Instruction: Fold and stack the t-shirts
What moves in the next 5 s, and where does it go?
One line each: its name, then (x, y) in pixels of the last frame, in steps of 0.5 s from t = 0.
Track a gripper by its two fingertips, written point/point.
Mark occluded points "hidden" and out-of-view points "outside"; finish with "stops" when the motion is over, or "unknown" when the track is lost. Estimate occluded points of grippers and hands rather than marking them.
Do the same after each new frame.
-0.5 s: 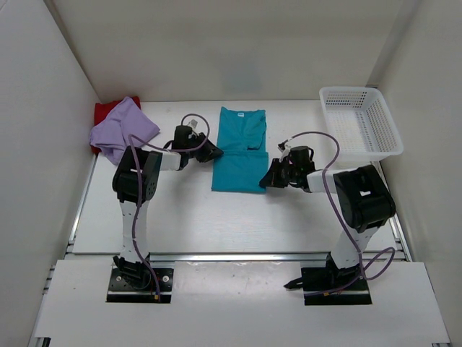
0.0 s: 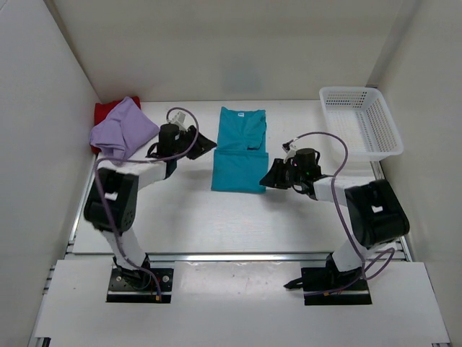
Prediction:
teal t-shirt: (240, 151) (240, 151) (240, 151) (236, 184) (239, 178) (241, 175) stops
robot's left gripper: (210, 148)/(216, 144) (204, 188)/(214, 185) (214, 187)/(215, 187) (210, 220)/(210, 220) (204, 193)/(204, 193) (219, 150)/(219, 150) (209, 139)/(215, 135) (228, 181)/(233, 179) (226, 186)/(231, 183) (233, 148)/(237, 146) (220, 154)/(224, 150)
robot's right gripper: (260, 182)/(263, 183) (262, 191)/(267, 192) (262, 190)/(262, 190) (259, 224)/(259, 224) (266, 194)/(266, 194) (272, 156)/(272, 156) (268, 137)/(273, 138) (256, 155)/(256, 155) (260, 153)/(260, 153) (261, 153)/(261, 153) (261, 193)/(261, 193)

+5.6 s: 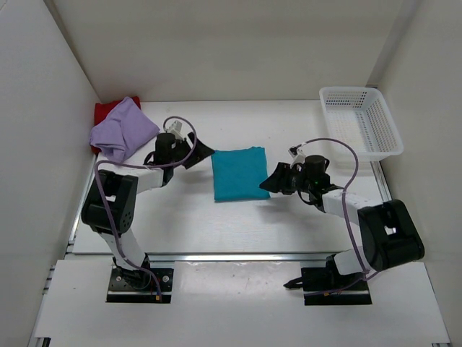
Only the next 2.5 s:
teal t-shirt: (240, 174) (242, 174) (247, 140) (204, 137) (160, 135) (121, 133)
robot's left gripper: (203, 158)/(215, 151) (221, 171)/(225, 170) (237, 122)/(238, 122) (112, 129)/(120, 111) (126, 168)/(132, 149) (188, 195)/(206, 190)
robot's right gripper: (260, 186)/(267, 186) (265, 191)/(271, 191) (268, 196)/(273, 196) (262, 203)/(270, 203) (256, 211)/(268, 210) (258, 215)/(272, 212)

